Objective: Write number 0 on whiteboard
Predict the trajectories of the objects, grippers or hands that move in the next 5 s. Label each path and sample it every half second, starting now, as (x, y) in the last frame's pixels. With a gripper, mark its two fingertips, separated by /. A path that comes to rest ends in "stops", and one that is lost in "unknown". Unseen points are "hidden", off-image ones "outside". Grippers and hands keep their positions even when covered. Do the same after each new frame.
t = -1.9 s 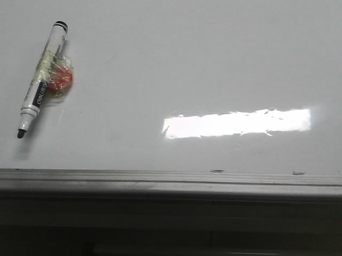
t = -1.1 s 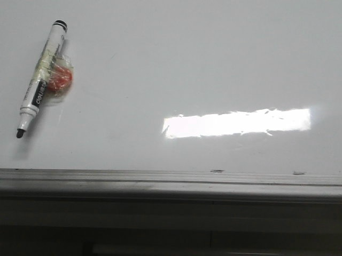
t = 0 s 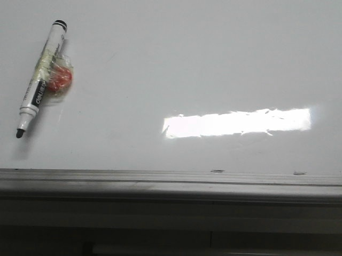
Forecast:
marker with taped red magnet: (46, 77) (46, 77) (46, 77) (46, 77) (50, 78) (72, 79) (104, 77) (136, 75) (136, 71) (131, 66) (126, 61)
left gripper: outside outside outside outside (52, 124)/(32, 107) (57, 133)/(44, 110) (67, 151)/(66, 116) (76, 169)/(88, 121) (78, 170)/(90, 121) (79, 170)/(88, 121) (80, 170)/(87, 120)

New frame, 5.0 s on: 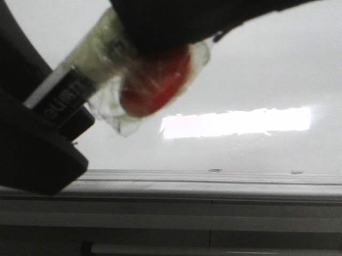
marker with taped red magnet: (126, 61) (200, 58) (254, 22) (283, 8) (279, 37) (316, 48) (341, 20) (333, 7) (290, 11) (255, 6) (254, 9)
right gripper: (140, 43)/(126, 13) (202, 60)/(192, 35) outside outside (296, 38)/(289, 16) outside outside outside outside outside outside

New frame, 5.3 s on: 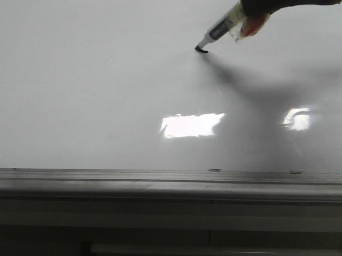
marker with taped red magnet: (244, 17) (237, 44) (277, 56) (307, 37) (282, 11) (243, 19) hidden (80, 0) hidden hidden hidden
right gripper: (247, 11)/(243, 0) (242, 39)/(236, 25) (285, 52)/(278, 38) (313, 33)/(307, 19) (289, 8)/(283, 2) (247, 17)/(241, 5) outside outside outside outside outside

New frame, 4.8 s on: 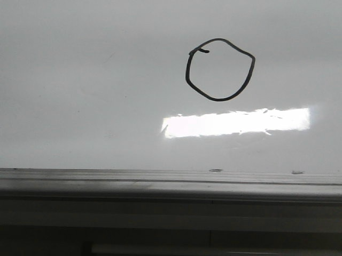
marker with taped red magnet: hidden hidden hidden hidden (114, 42) (122, 50) (120, 52) stops
left gripper: outside outside outside outside (115, 59)/(96, 59) (128, 66)/(103, 65) (118, 41)/(76, 43) (94, 1)/(38, 8) outside outside outside

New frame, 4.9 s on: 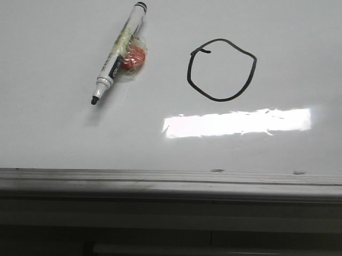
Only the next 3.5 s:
marker with taped red magnet: (122, 53) (122, 53) (122, 53) (120, 53) (116, 53) (113, 53) (109, 52) (105, 52)

